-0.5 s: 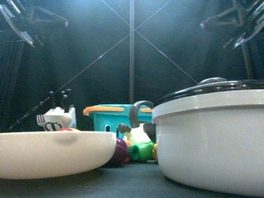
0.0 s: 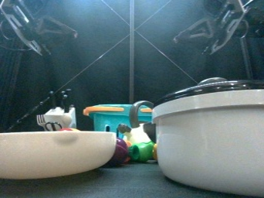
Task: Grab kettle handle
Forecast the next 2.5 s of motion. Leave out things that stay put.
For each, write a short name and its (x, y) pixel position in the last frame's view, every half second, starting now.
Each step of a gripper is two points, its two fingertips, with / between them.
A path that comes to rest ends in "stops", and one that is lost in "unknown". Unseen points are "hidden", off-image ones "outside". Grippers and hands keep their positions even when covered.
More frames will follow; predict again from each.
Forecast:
robot's right gripper: (187, 34)/(186, 35) (157, 56)/(156, 59) (148, 84)/(146, 91) (148, 99)/(146, 103) (149, 107)/(148, 109) (149, 108)/(148, 109)

